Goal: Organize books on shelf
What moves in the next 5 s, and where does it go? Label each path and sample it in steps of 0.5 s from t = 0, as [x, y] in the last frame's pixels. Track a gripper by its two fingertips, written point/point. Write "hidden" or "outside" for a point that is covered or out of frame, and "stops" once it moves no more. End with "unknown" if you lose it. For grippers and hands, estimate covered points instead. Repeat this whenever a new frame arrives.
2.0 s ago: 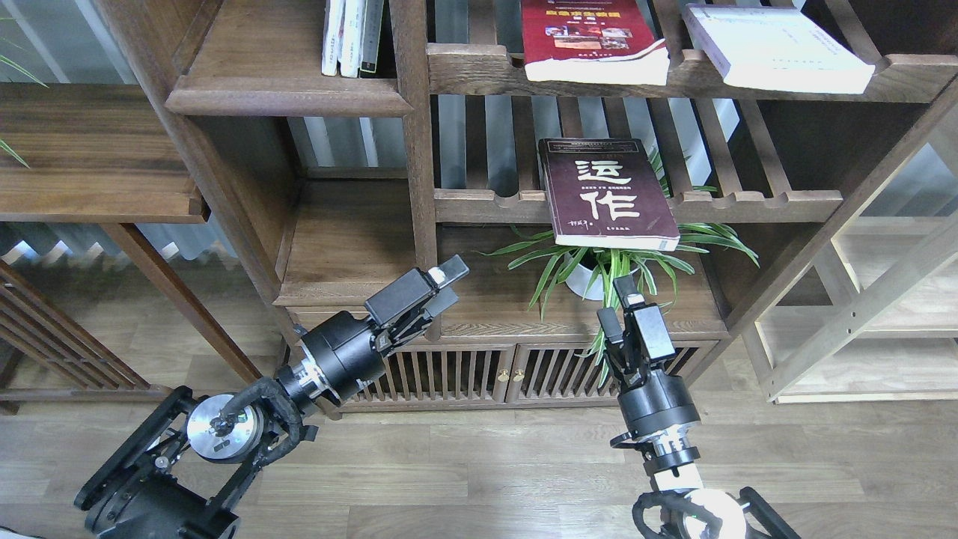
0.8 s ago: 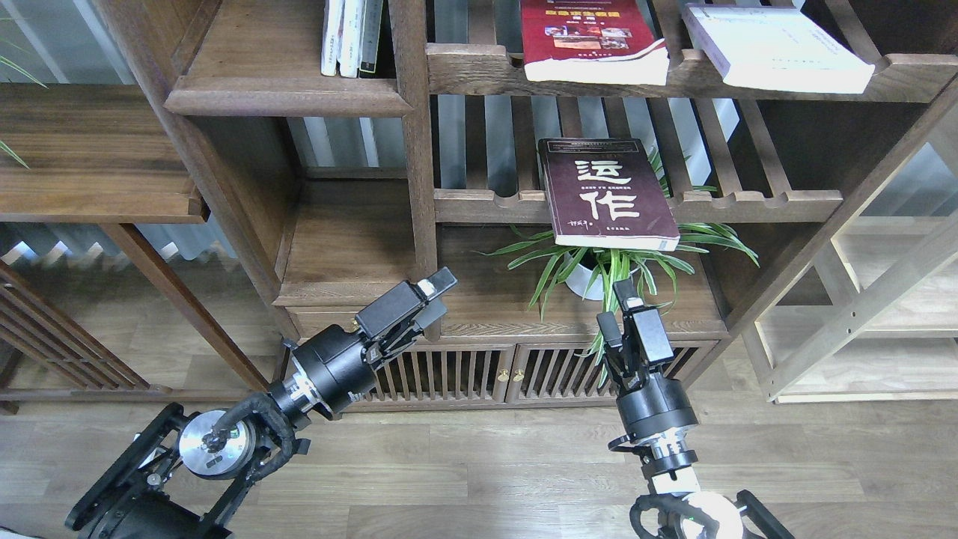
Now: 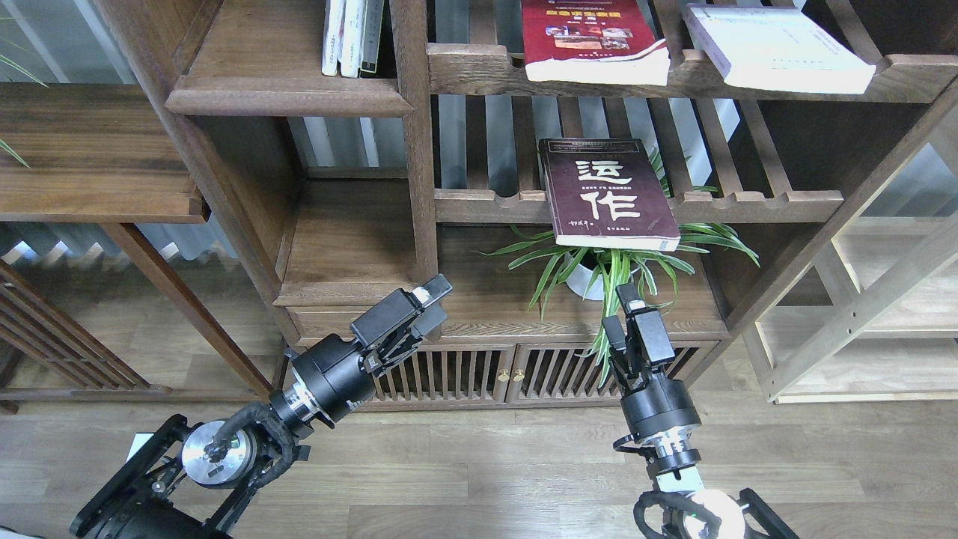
robot's left gripper: [435, 271]/[480, 332] [434, 279]/[479, 341] [418, 271]/[465, 329] [400, 271]/[449, 325] [393, 281]/[443, 333] [379, 308]/[431, 357] [353, 328]/[406, 371] [320, 335]/[373, 375] [313, 335]/[366, 375] [311, 343]/[364, 382] [310, 348]/[363, 388]
robot's right gripper: [647, 297]/[583, 311] [654, 296]/[591, 309] [650, 274]/[586, 287] [645, 266]/[584, 279] [636, 258]/[576, 269] [646, 234]/[587, 241] [632, 228]/[574, 235] [638, 218]/[589, 223] [600, 227]/[580, 231] [616, 216]/[587, 221] [612, 208]/[606, 209]

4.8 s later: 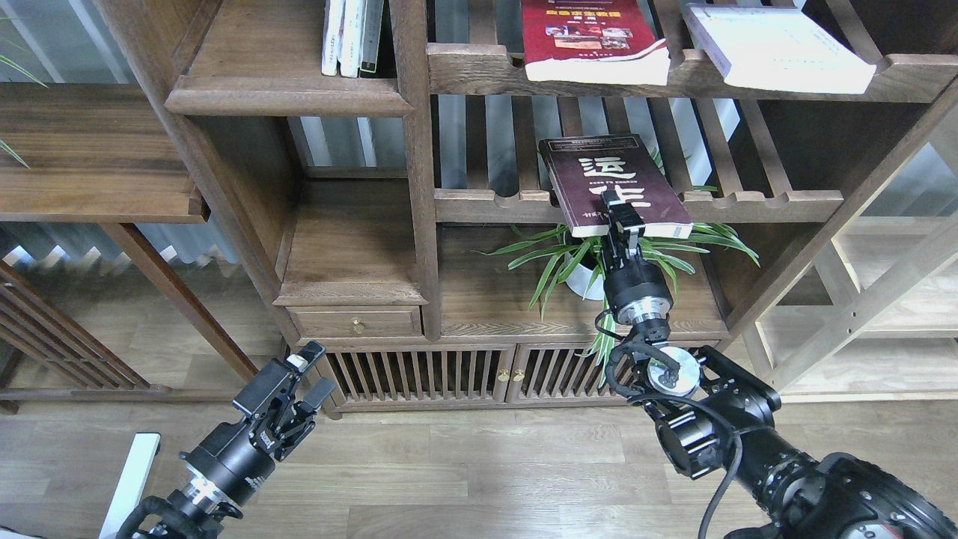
maroon book with white Chinese characters: [615, 186] [615, 183] [571, 218] [531, 271] [491, 323] [461, 347] [439, 357] [432, 361] stops
robot's left gripper: [311, 345]/[364, 385] [308, 352]/[361, 392] [309, 354]/[362, 394] [317, 367]/[365, 415] [256, 368]/[304, 414] [280, 377]/[325, 426] [309, 357]/[353, 403] [344, 353]/[382, 404] [369, 340]/[404, 390] [380, 341]/[404, 374] [397, 349]/[406, 362]
robot's right gripper: [615, 208]/[595, 211] [607, 211]/[605, 211] [565, 259]/[563, 259] [537, 327]/[536, 327] [481, 366]/[480, 367] [444, 397]/[442, 398] [432, 400]/[431, 402] [425, 402]/[424, 403] stops

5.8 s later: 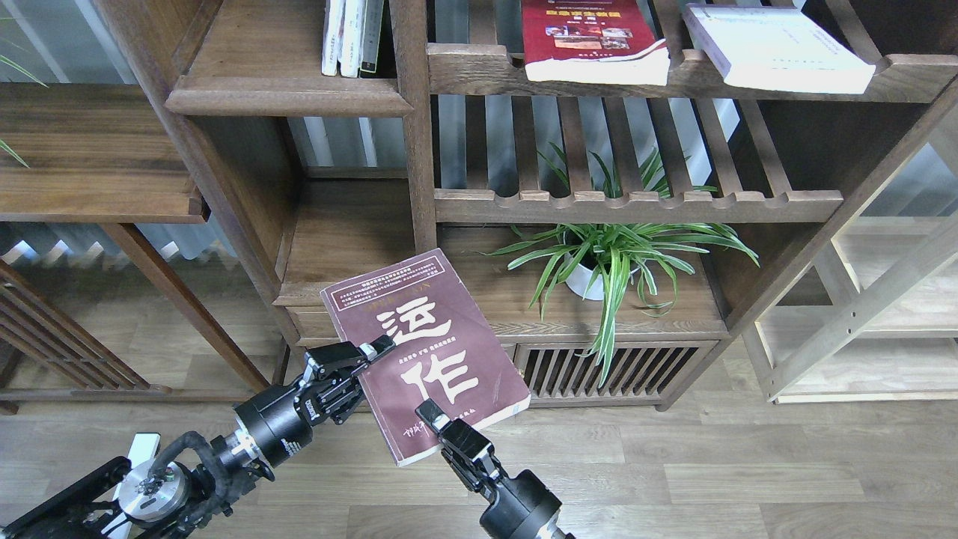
maroon book with white Chinese characters: [424, 355] [415, 354] [399, 347] [350, 313] [302, 279] [237, 218] [159, 133] [111, 68] [104, 49] [93, 43] [110, 33]
robot's left gripper: [406, 349]/[406, 350] [401, 360]/[401, 360] [387, 352]/[387, 352] [363, 335]/[363, 335] [318, 297]/[318, 297] [247, 246]/[247, 246] [138, 151]/[138, 151] [70, 36]/[70, 36] [54, 4]/[54, 4] [39, 8]/[39, 8] outside
robot's right gripper: [423, 409]/[422, 410] [435, 398]/[420, 410] [469, 374]/[414, 419] [578, 365]/[525, 391] [634, 374]/[580, 392] [636, 376]/[581, 393] [634, 373]/[580, 390] [628, 370]/[574, 388] [622, 356]/[568, 374] [624, 330]/[568, 347] [625, 327]/[569, 342]

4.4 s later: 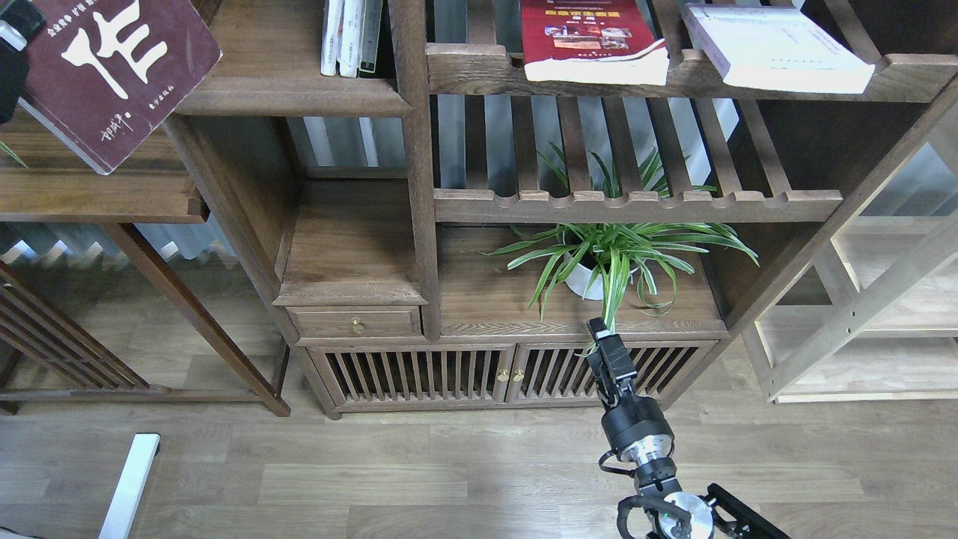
maroon book with white Chinese characters: [91, 43] [107, 35] [135, 15] [166, 6] [193, 4] [219, 3] [252, 2] [271, 4] [271, 2] [281, 5] [283, 12]
robot's left gripper: [38, 8]/[39, 8] outside outside outside outside outside outside outside outside outside outside
robot's right gripper: [623, 333]/[567, 350] [625, 327]/[569, 342] [620, 318]/[563, 334] [617, 314]/[560, 329] [620, 312]/[562, 325] [627, 307]/[569, 316] [634, 304]/[576, 311] [648, 303]/[589, 305] [650, 303]/[592, 303] stops

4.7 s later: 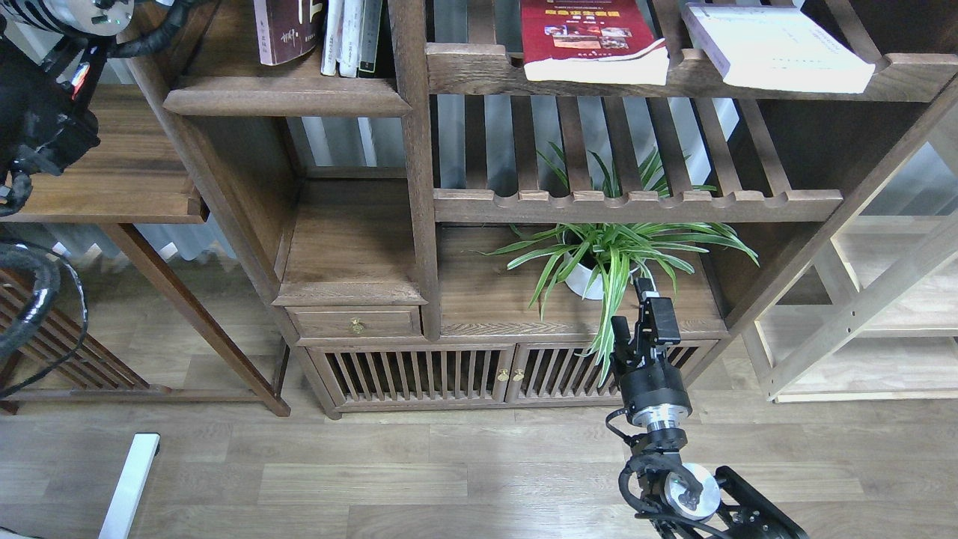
maroon book with white Chinese characters: [286, 9] [280, 14] [274, 18] [274, 15] [277, 19] [285, 25] [290, 25] [293, 28] stops
robot's right gripper: [654, 305]/[596, 304] [656, 303]/[598, 301] [658, 301]/[600, 298] [658, 301]/[600, 298] [659, 301]/[601, 298] [659, 301]/[601, 298] [658, 305]/[600, 301] [658, 311]/[600, 308] [656, 312]/[598, 309] [646, 298]/[587, 297] [631, 250]/[569, 250]

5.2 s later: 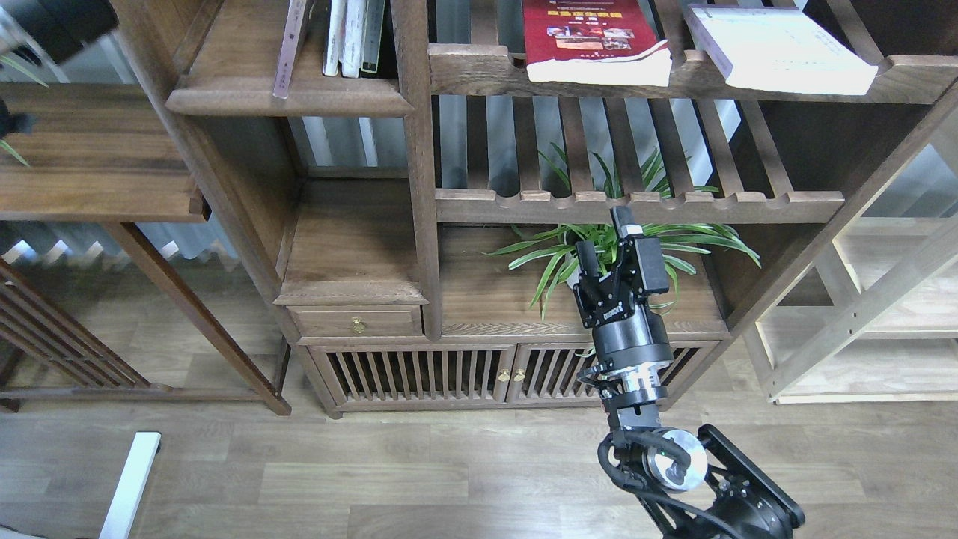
robot's left gripper: outside outside/[336, 80] [299, 102]/[369, 168] [315, 159]/[376, 214] [288, 153]/[350, 207] [291, 152]/[351, 204] [290, 152]/[350, 205] [281, 154]/[341, 206] [280, 154]/[341, 205] [280, 154]/[341, 207] [273, 159]/[333, 212]
robot's right gripper: [624, 227]/[559, 231] [596, 235]/[529, 248] [570, 240]/[504, 262] [615, 231]/[548, 244] [686, 160]/[611, 167] [734, 110]/[654, 117] [801, 99]/[717, 107] [789, 72]/[707, 84] [830, 61]/[744, 74] [822, 55]/[738, 67] [791, 55]/[787, 56]

